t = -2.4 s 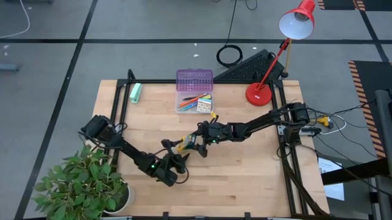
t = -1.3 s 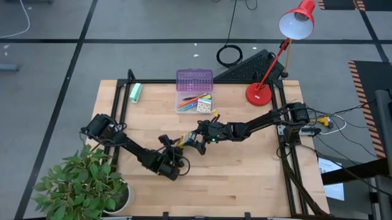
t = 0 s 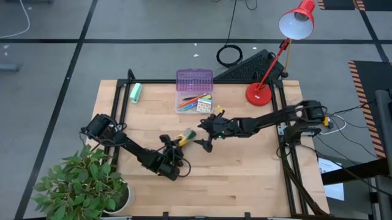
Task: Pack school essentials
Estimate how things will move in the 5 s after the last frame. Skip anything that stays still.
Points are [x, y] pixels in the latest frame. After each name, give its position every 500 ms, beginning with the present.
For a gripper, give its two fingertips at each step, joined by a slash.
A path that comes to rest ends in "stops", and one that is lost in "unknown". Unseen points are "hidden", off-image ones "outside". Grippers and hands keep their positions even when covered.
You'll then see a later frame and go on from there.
yellow crayon box: [186, 137] [186, 136] [188, 131] [194, 117] [197, 99] [192, 93] [191, 96] [189, 98] [187, 100] stops
robot's left gripper: [182, 139]/[183, 143] [182, 138]/[184, 142] [187, 135]/[187, 138] [192, 121]/[193, 124] [196, 101]/[196, 104] [191, 95]/[192, 99] [190, 96]/[191, 100] [192, 93]/[194, 97] [185, 95]/[187, 99] stops
robot's right gripper: [192, 141]/[197, 127] [206, 138]/[210, 123] [214, 139]/[218, 124] [216, 137]/[221, 123] [215, 136]/[219, 121] stops

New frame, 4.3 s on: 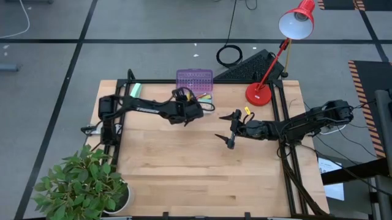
robot's left gripper: [185, 96]/[186, 100] [184, 96]/[186, 100] [185, 96]/[186, 100] [188, 98]/[189, 104] [191, 101]/[194, 110] [192, 98]/[195, 105] [191, 99]/[194, 103] [193, 117]/[194, 118] [170, 109]/[170, 110] [162, 118]/[162, 118] [162, 118]/[162, 118]
robot's right gripper: [215, 134]/[219, 118] [215, 134]/[219, 118] [215, 134]/[219, 118] [215, 134]/[219, 118] [215, 134]/[219, 118] [215, 134]/[219, 118] [215, 134]/[219, 119] [215, 133]/[219, 120] [218, 129]/[220, 120] [228, 132]/[228, 127] [236, 130]/[236, 130]

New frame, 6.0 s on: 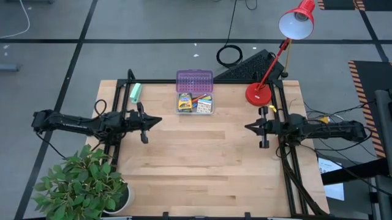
robot's left gripper: [162, 119]/[162, 119] [162, 119]/[162, 119] [162, 119]/[162, 119] [162, 119]/[162, 119] [162, 119]/[162, 119] [162, 119]/[162, 119] [161, 123]/[161, 124] [158, 125]/[158, 126] [153, 125]/[153, 126] [153, 131]/[153, 131] [154, 130]/[154, 130]

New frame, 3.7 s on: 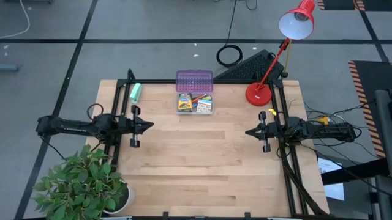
robot's left gripper: [155, 124]/[155, 125] [152, 126]/[152, 126] [154, 133]/[154, 133] [154, 129]/[154, 129] stops

